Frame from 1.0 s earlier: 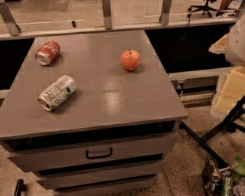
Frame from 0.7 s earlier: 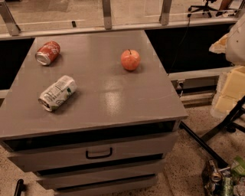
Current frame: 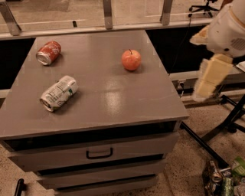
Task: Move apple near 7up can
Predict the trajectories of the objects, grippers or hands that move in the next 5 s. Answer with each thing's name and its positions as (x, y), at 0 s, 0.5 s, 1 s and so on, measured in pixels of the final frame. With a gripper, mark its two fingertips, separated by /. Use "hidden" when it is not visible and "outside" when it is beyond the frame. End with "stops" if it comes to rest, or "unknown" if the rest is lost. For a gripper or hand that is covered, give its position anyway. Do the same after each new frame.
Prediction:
red apple: (131, 60) (131, 60) (131, 60) (131, 60) (131, 60) (126, 61) (121, 58) (107, 62) (95, 75) (94, 77) (93, 78)
robot gripper with yellow fingers: (198, 99)/(191, 41) (159, 75)/(156, 28) (134, 66)/(134, 26) (129, 70)/(132, 34) (127, 73)/(131, 44) (123, 71)/(124, 53) (118, 68)/(119, 50) (106, 73)/(104, 54) (95, 87)/(92, 66) (95, 89)/(91, 68) (94, 90)/(91, 68)

